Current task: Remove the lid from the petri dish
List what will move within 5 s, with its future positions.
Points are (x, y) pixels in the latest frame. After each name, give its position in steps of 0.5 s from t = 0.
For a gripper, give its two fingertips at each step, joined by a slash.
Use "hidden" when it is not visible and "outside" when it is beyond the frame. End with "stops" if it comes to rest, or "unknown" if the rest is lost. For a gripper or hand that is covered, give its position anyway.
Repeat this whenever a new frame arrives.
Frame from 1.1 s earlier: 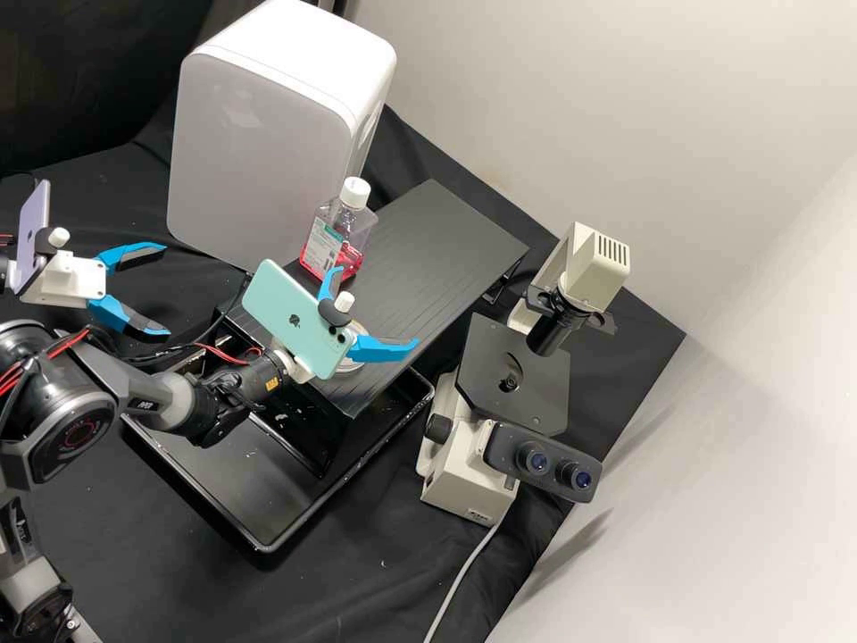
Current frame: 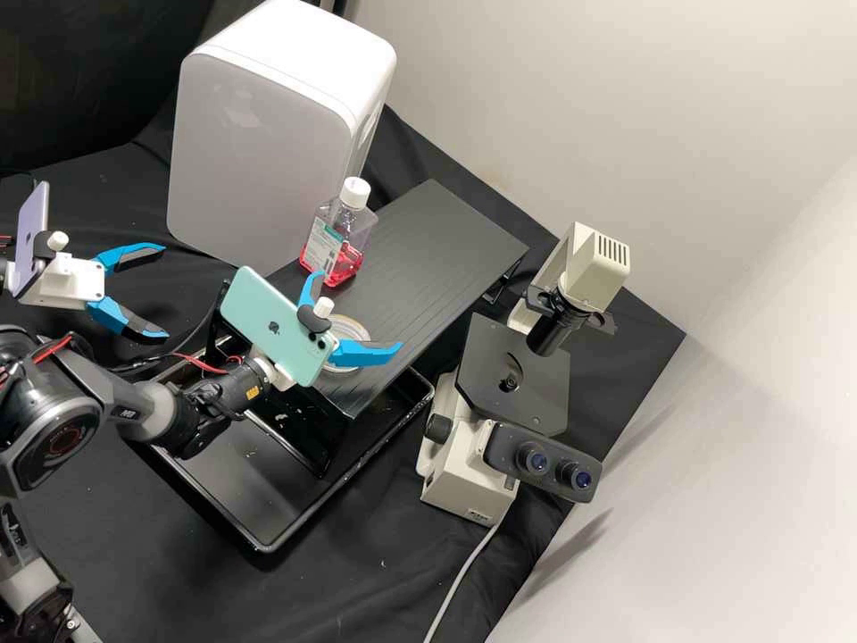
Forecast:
robot's right gripper: (395, 348)/(321, 277) (371, 375)/(298, 306) (375, 381)/(303, 310) (383, 381)/(312, 308) (385, 379)/(314, 306) (380, 366)/(328, 314) (380, 366)/(328, 314) (380, 365)/(328, 313) (385, 352)/(331, 298) (367, 333)/(309, 281) (343, 310)/(281, 265)

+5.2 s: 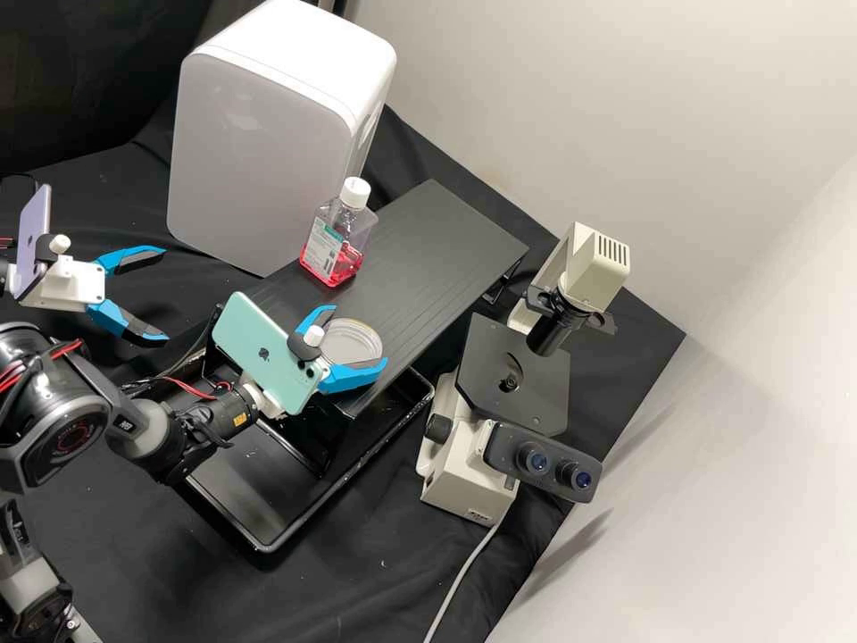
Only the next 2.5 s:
clear petri dish lid: (349, 346) (351, 337) (348, 328) (318, 299) (309, 299) (309, 302)
robot's right gripper: (381, 365)/(329, 312) (385, 352)/(330, 297) (354, 316)/(293, 268) (342, 311)/(280, 267) (341, 317)/(280, 273) (347, 326)/(263, 267)

